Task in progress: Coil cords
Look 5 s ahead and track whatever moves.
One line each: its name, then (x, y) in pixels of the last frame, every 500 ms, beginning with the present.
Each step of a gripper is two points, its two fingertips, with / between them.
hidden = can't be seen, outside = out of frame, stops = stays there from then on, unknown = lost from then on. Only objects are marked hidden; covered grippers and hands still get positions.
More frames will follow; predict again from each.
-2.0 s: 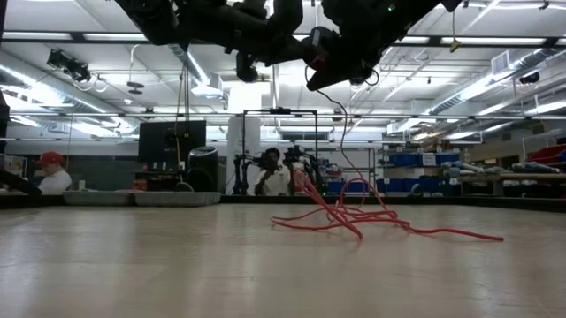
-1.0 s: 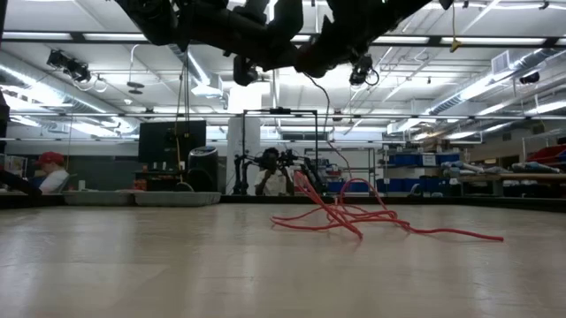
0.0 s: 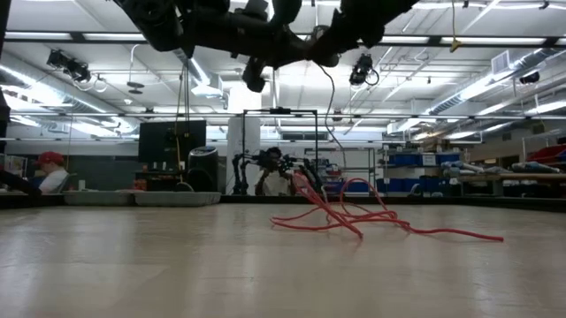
black spool: (323, 47) (325, 25) (327, 19) (329, 14) (332, 9) (332, 7) (332, 5) (334, 3) (335, 10) (332, 13) (323, 8)
robot's left gripper: (316, 52)/(316, 52) (316, 33)/(316, 33) (317, 30)/(317, 30) (319, 25)/(319, 25) (320, 20)/(320, 20) (320, 20)/(320, 20) (321, 17)/(321, 17) (322, 16)/(322, 16) (322, 18)/(322, 17) (326, 18)/(326, 18) (322, 14)/(322, 14)
robot's right gripper: (307, 58)/(307, 58) (322, 46)/(321, 46) (354, 32)/(351, 29) (357, 43)/(350, 31) (354, 60)/(344, 49) (347, 67)/(337, 57) (347, 74)/(337, 65) (343, 71)/(342, 71) (325, 41)/(325, 41) (316, 9)/(316, 9) (319, 18)/(319, 18)

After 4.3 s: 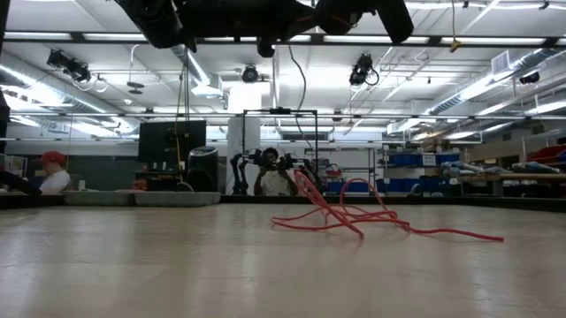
black spool: (335, 15) (326, 10) (317, 5) (309, 0) (312, 1) (321, 13) (331, 29) (331, 42) (331, 40) (332, 38) (333, 36)
robot's left gripper: (326, 17)/(326, 17) (325, 19)/(325, 19) outside outside outside (312, 24)/(312, 24) (320, 29)/(320, 29) (317, 43)/(317, 43) (317, 43)/(317, 43) (317, 40)/(317, 40) (319, 37)/(319, 37)
robot's right gripper: (316, 15)/(316, 15) (318, 16)/(318, 16) (318, 14)/(318, 14) (311, 1)/(311, 1) outside (303, 17)/(303, 17) (307, 21)/(307, 21) (313, 20)/(313, 20) (310, 15)/(310, 15) (303, 11)/(303, 11) (293, 12)/(293, 12)

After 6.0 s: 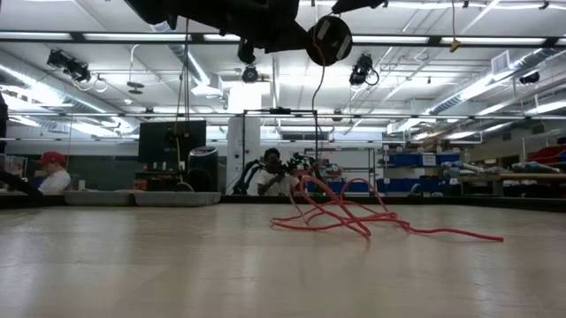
black spool: (329, 41) (296, 25) (295, 11) (296, 6) (296, 2) stops
robot's left gripper: (315, 44)/(315, 44) (283, 27)/(283, 27) (282, 13)/(282, 13) outside (283, 1)/(283, 1) (284, 0)/(284, 0) (283, 3)/(283, 3) outside stops
robot's right gripper: (334, 10)/(334, 10) (338, 13)/(340, 12) (333, 36)/(333, 34) (314, 64)/(311, 58) (309, 86)/(306, 82) (312, 97)/(308, 93) (318, 70)/(317, 65) (327, 104)/(327, 102) (318, 99)/(318, 97) (305, 87)/(308, 86) (297, 74)/(301, 73)

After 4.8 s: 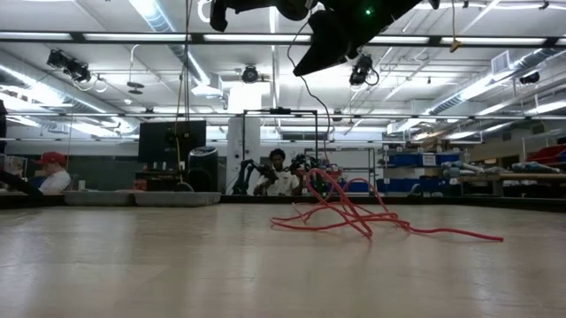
black spool: (294, 2) (294, 1) (296, 1) (294, 1) (292, 2) (299, 11) (301, 15) (297, 11) (297, 12) (298, 14) (299, 19)
robot's left gripper: outside outside outside outside outside (301, 20)/(301, 20) (280, 19)/(280, 19) (284, 16)/(284, 16) (285, 18)/(285, 18) (286, 14)/(286, 14) (285, 26)/(285, 26)
robot's right gripper: (296, 74)/(300, 73) (298, 76)/(302, 74) (299, 76)/(300, 76) (298, 64)/(298, 64) (306, 65)/(306, 65) (308, 81)/(309, 78) (360, 63)/(360, 61) (324, 1)/(324, 5) outside outside/(310, 1) (307, 20)/(307, 20)

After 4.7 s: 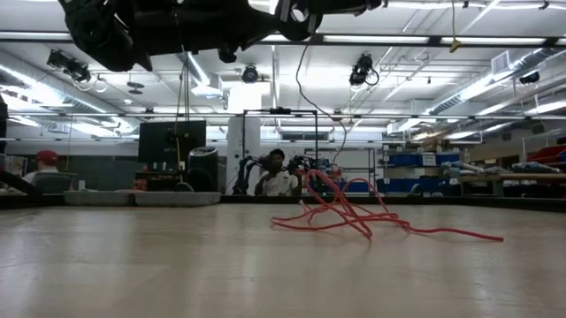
black spool: (298, 16) (300, 21) (306, 10) (288, 3) (278, 0) (275, 1) (272, 1) (276, 2) (307, 38) (326, 66) (314, 42)
robot's left gripper: (287, 17)/(287, 17) (282, 26)/(285, 22) (285, 40)/(289, 32) (284, 45)/(288, 38) (282, 52)/(287, 47) (284, 48)/(286, 47) (284, 46)/(287, 43) (284, 57)/(284, 57) (282, 59)/(282, 59) (296, 63)/(296, 63) (308, 22)/(308, 23)
robot's right gripper: (309, 14)/(309, 14) (310, 19)/(310, 19) (316, 4)/(316, 4) outside outside outside outside outside (318, 26)/(318, 26) (339, 58)/(339, 58) (330, 35)/(330, 35)

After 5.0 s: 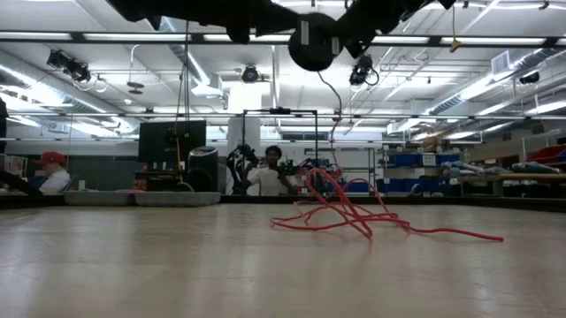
black spool: (314, 42) (311, 23) (316, 7) (310, 0) (305, 0) (307, 0) (308, 0) (308, 1) (308, 2) (309, 5) (306, 12)
robot's left gripper: (308, 22)/(308, 23) (309, 15)/(310, 16) (315, 8)/(315, 9) (329, 18)/(330, 19) (330, 21)/(331, 20) (330, 34)/(330, 34) (329, 30)/(330, 29) (329, 35)/(330, 34) (329, 41)/(329, 41) (334, 45)/(334, 45) (317, 70)/(317, 70)
robot's right gripper: (330, 35)/(330, 35) (330, 11)/(330, 11) outside outside outside (325, 1)/(325, 1) outside outside outside outside (319, 20)/(319, 20)

